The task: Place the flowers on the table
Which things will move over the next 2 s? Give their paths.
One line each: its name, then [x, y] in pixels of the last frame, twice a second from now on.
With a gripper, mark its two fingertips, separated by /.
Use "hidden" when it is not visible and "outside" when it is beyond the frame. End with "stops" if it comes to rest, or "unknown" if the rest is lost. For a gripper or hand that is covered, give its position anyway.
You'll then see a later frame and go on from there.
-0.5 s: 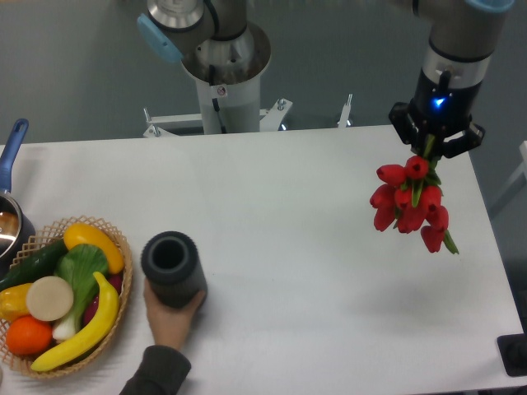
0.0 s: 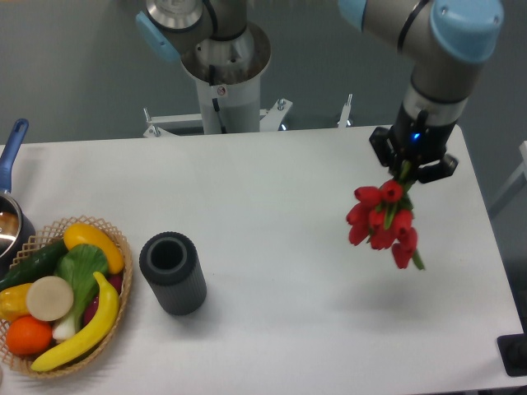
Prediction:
red tulip bouquet: [385, 217] [361, 239] [337, 256] [315, 264] [310, 259]
gripper: [397, 187]/[395, 186] [366, 211]/[365, 211] [359, 226]/[350, 220] [371, 225]/[329, 202] [387, 219]/[342, 198]

